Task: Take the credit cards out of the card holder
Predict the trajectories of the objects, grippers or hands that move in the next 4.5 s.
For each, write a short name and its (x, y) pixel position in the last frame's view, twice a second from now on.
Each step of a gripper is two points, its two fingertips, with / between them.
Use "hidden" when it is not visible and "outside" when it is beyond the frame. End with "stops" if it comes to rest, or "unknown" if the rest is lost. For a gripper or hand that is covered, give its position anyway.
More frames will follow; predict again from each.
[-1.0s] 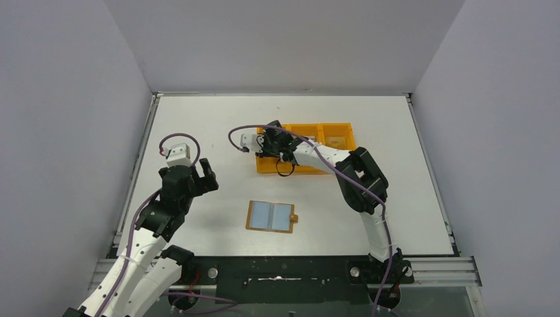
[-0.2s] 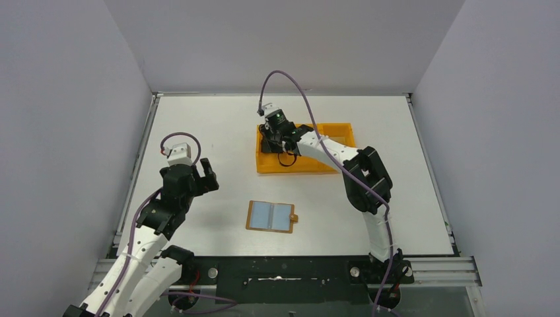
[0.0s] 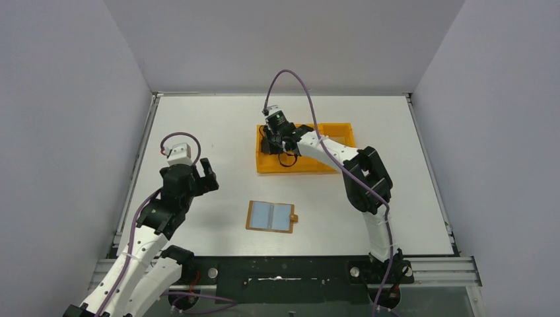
brown card holder with blue sleeves: (271, 216) (271, 216) (271, 216) (271, 216) (271, 216) (271, 216) (272, 217) (279, 216) (290, 214) (294, 213)
robot's right gripper: (269, 149)/(272, 148) (268, 156)/(271, 155) (265, 152)/(267, 152) (267, 145)/(273, 146) (264, 146)/(273, 147) (256, 168)/(276, 167) (251, 212)/(269, 209) (270, 218)/(282, 216) (283, 213)/(296, 206) (282, 195)/(305, 190)

